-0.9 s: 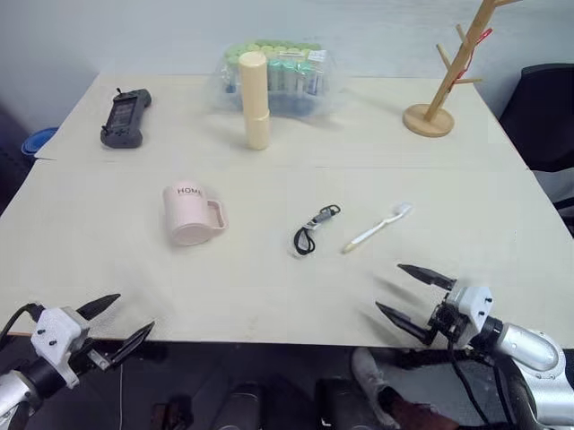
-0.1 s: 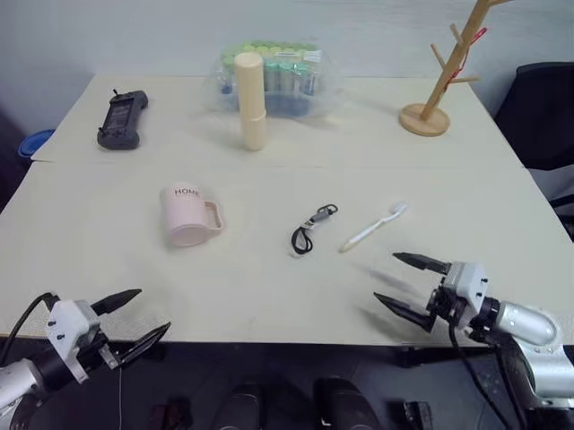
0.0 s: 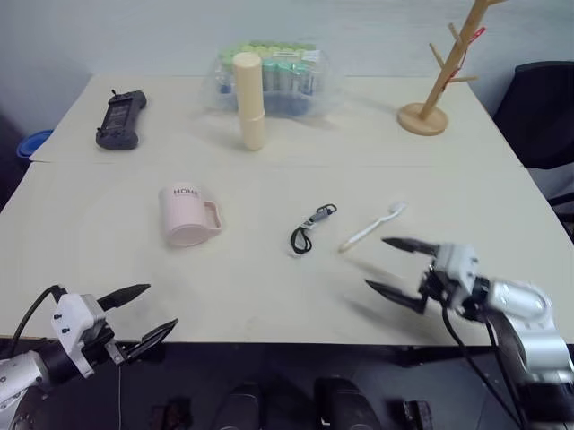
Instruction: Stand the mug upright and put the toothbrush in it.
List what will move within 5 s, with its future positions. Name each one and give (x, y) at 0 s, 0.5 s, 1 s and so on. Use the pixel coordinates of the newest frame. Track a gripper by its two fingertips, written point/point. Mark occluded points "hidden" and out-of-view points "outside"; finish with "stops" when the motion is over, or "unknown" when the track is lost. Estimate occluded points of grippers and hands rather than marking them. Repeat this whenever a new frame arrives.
pink mug: (190, 215) (190, 215) (190, 215) (190, 215) (190, 215) (190, 215) (190, 215) (189, 216) (182, 220) (241, 207) (298, 227)
black cord with grey strap: (313, 229) (307, 234) (318, 232) (382, 209) (469, 248) (476, 258) stops
left gripper: (151, 285)/(178, 319) (190, 274)/(213, 312) (217, 269)/(236, 309) (228, 265)/(244, 306) (211, 263)/(232, 299) (141, 264)/(182, 284) (212, 212)/(258, 220) (203, 215)/(246, 218) (198, 221)/(216, 227) (257, 214)/(266, 219) (311, 249)/(318, 254)
right gripper: (380, 239)/(364, 279) (329, 230)/(325, 254) (313, 222)/(315, 230) (385, 202)/(386, 210) (473, 252)/(469, 265) (426, 262)/(410, 300) (391, 242)/(376, 281) (371, 222)/(356, 264) (369, 216)/(352, 257) (389, 216)/(366, 255) (419, 221)/(391, 259)

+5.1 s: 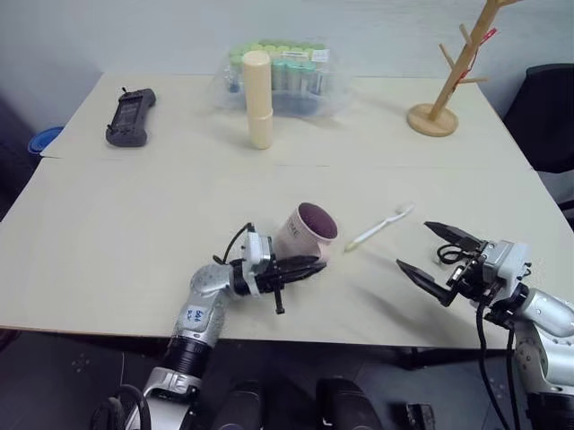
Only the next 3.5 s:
pink mug: (307, 233) (279, 236) stops
white toothbrush: (377, 228) (377, 228) (377, 228) (364, 221) (352, 215) (329, 194) (269, 148) (256, 193)
left gripper: (319, 258)/(326, 264) (265, 254)/(280, 293) (204, 243)/(219, 282) (208, 244)/(224, 286) (213, 246)/(230, 290) (214, 246)/(232, 290) (212, 240)/(231, 279) (215, 240)/(235, 279)
right gripper: (424, 222)/(396, 260) (442, 256)/(417, 289) (435, 248)/(404, 267) (401, 233)/(380, 246) (367, 218)/(356, 225) (333, 194)/(327, 199) (279, 155)/(273, 164) (264, 182)/(257, 195)

